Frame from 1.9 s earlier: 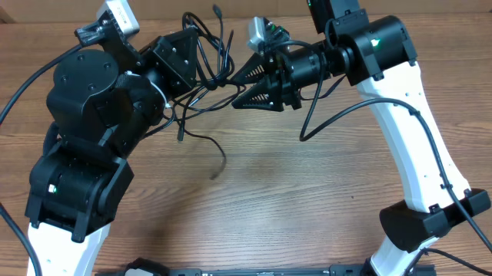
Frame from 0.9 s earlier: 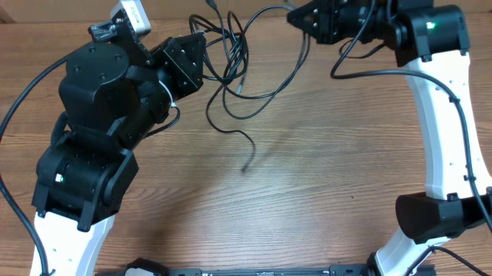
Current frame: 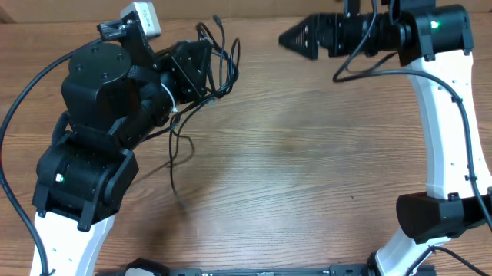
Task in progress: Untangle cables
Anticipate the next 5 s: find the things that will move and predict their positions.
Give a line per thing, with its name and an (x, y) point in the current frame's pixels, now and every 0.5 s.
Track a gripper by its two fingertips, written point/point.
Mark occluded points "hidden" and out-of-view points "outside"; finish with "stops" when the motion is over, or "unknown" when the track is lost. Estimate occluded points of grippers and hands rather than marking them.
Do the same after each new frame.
long black cable: (198, 96) (237, 96) (225, 112) (229, 117) (228, 118) (224, 123) (227, 114) (229, 107) (227, 104) (229, 119) (220, 125)
black cable with silver plugs: (206, 81) (240, 88) (231, 102) (232, 113) (231, 115) (226, 126) (229, 119) (232, 113) (234, 112) (238, 126) (226, 133)
coiled black USB cable: (215, 67) (240, 83) (235, 94) (237, 106) (235, 107) (229, 119) (232, 109) (234, 101) (234, 101) (234, 117) (222, 124)
robot's left gripper: (208, 45)/(208, 45) (226, 65)/(226, 65) (230, 72)/(230, 72) (230, 77)/(231, 77) (228, 78)/(228, 78) (214, 80)/(214, 80) (210, 59)/(211, 59) (228, 48)/(228, 48) (230, 48)/(230, 48) (220, 69)/(220, 69) (213, 76)/(214, 76)
robot's right gripper: (281, 47)/(303, 43) (257, 105)/(263, 85) (250, 95)/(251, 91) (243, 92)/(251, 75) (243, 91)/(253, 73) (244, 92)/(253, 60) (254, 122)/(254, 80) (250, 114)/(248, 92) (247, 98)/(247, 98) (240, 92)/(240, 92) (268, 57)/(268, 57)

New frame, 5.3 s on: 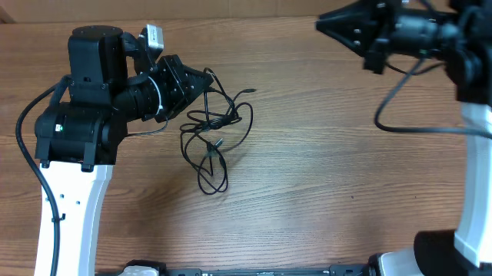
long black cable: (215, 129) (222, 129) (231, 129) (234, 126) (240, 105) (259, 87) (261, 137) (258, 176) stops
black cable with silver plugs: (219, 136) (227, 136) (237, 140) (242, 134) (250, 112) (276, 95) (276, 138) (271, 172) stops
coiled black USB cable: (215, 129) (224, 130) (234, 132) (238, 126) (245, 101) (267, 80) (264, 128) (258, 167) stops
robot's left gripper: (210, 78)/(210, 78) (221, 76)/(221, 76) (229, 77)/(229, 77) (233, 64)/(233, 64) (233, 71)/(233, 71) (231, 73)/(231, 73) (225, 77)/(225, 77) (219, 87)/(226, 81) (216, 128)/(232, 127) (224, 149)/(239, 154) (235, 153)/(251, 163)
robot's right gripper: (320, 27)/(321, 22) (302, 107)/(309, 66) (272, 129)/(271, 88) (255, 117)/(255, 115) (250, 82)/(250, 82) (290, 49)/(290, 49) (313, 32)/(313, 32) (308, 85)/(337, 50) (311, 89)/(343, 57) (312, 91)/(343, 60) (312, 94)/(343, 64)

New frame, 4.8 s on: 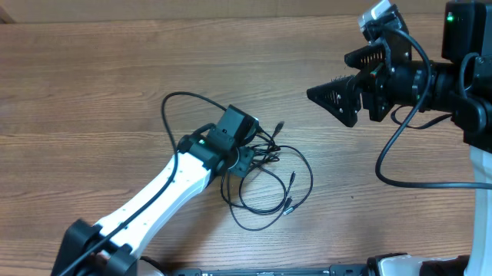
long black cable: (258, 176) (260, 176) (261, 178) (261, 177) (262, 177) (264, 174) (262, 157) (252, 140) (237, 126) (222, 115) (215, 113)
black cable with silver plugs: (271, 172) (274, 172) (276, 172) (276, 171) (276, 171) (276, 168) (267, 156) (254, 146) (243, 138) (234, 134) (228, 136)
coiled black USB cable: (258, 167) (263, 167) (264, 167) (264, 167) (265, 167) (267, 165) (262, 146) (250, 134) (236, 131) (228, 132) (224, 135)
robot's left gripper: (227, 149)/(245, 158) (244, 159)/(250, 163) (247, 161)/(247, 161) (242, 121)/(268, 146) (252, 142)/(266, 156) (266, 148)/(267, 149) (250, 119)/(250, 120) (230, 86)/(230, 86) (222, 59)/(223, 59) (198, 21)/(198, 21) (190, 15)/(190, 15)
robot's right gripper: (312, 92)/(343, 62) (312, 94)/(343, 64) (312, 94)/(343, 64) (309, 94)/(338, 67) (309, 94)/(338, 67) (309, 95)/(338, 68) (310, 94)/(342, 68) (307, 103)/(337, 86) (271, 119)/(297, 102) (265, 116)/(292, 100) (244, 87)/(271, 91)

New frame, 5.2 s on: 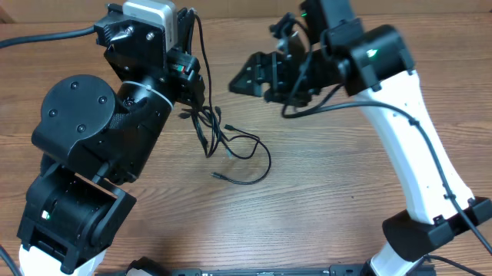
long black cable: (214, 115) (214, 115) (214, 125) (214, 135) (214, 140) (212, 142) (209, 141) (210, 135) (214, 128) (228, 119) (242, 109)
black cable with silver plugs: (227, 138) (228, 138) (228, 144) (229, 150) (229, 152) (228, 152) (227, 151) (227, 144) (230, 137) (245, 126) (260, 114)
coiled black USB cable: (223, 136) (223, 136) (221, 141) (220, 145) (219, 147) (218, 147) (217, 146) (218, 137) (222, 128) (238, 114) (254, 100)
robot's left gripper: (190, 15)/(190, 15) (190, 14)/(190, 14) (182, 13)/(182, 13) (176, 31)/(176, 31) (185, 41)/(185, 41) (141, 58)/(141, 58) (117, 89)/(119, 89) (119, 100)/(127, 100) (110, 107)/(164, 107) (146, 106)/(195, 108) (183, 103)/(219, 98)
robot's right gripper: (228, 91)/(259, 99) (212, 116)/(231, 121) (233, 121)/(233, 121) (236, 100)/(240, 102) (216, 140)/(242, 132) (190, 167)/(210, 141) (189, 155)/(205, 141) (196, 149)/(196, 149) (206, 112)/(206, 112) (231, 86)/(231, 86) (251, 86)/(251, 86)

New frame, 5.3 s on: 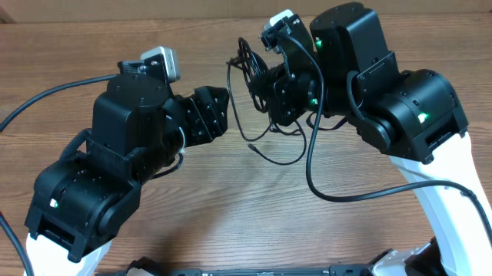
long black cable: (250, 103) (238, 119) (238, 123) (234, 123) (241, 115) (233, 113) (190, 152) (173, 164) (161, 137) (155, 129) (160, 138)
black cable with silver plugs: (269, 107) (254, 119) (255, 123) (296, 88) (375, 75) (395, 88) (368, 127) (355, 142) stops
coiled black USB cable: (263, 92) (248, 106) (249, 109) (309, 83) (394, 75) (412, 88) (377, 127) (361, 144) stops
robot's left gripper: (194, 102)/(225, 93) (215, 96)/(217, 95) (214, 101)/(214, 101) (178, 106)/(178, 106) (107, 116)/(107, 116) (74, 122)/(74, 122) (46, 128)/(46, 128) (46, 123)/(46, 123) (43, 53)/(43, 53) (37, 38)/(37, 38) (81, 39)/(81, 39)
robot's right gripper: (254, 86)/(254, 86) (241, 100)/(241, 100) (240, 102)/(240, 102) (320, 55)/(320, 55) (414, 31)/(414, 31) outside outside outside (422, 61)/(453, 81) (320, 119)/(343, 117) (245, 138)/(254, 109)

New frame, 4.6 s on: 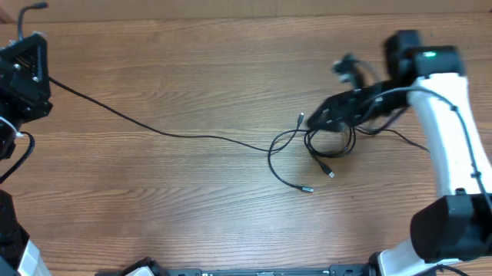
long black cable: (154, 129) (160, 136) (166, 127) (184, 128) (189, 118) (196, 117) (207, 123) (232, 115) (283, 111) (346, 128) (409, 146)
robot's left gripper: (43, 40)/(44, 40) (85, 34)/(85, 34) (127, 33)/(127, 33) (161, 9)/(161, 9) outside outside (222, 5)/(222, 5) (221, 4)/(222, 1) (228, 27)/(231, 22) (230, 34)/(232, 37) (231, 41)/(234, 44)
robot's right gripper: (304, 126)/(323, 116) (236, 142)/(243, 111) (211, 157)/(211, 120) (198, 160)/(194, 129) (180, 164)/(176, 144) (194, 146)/(199, 112) (189, 137)/(192, 101) (197, 112)/(197, 112) (331, 20)/(331, 20) outside outside

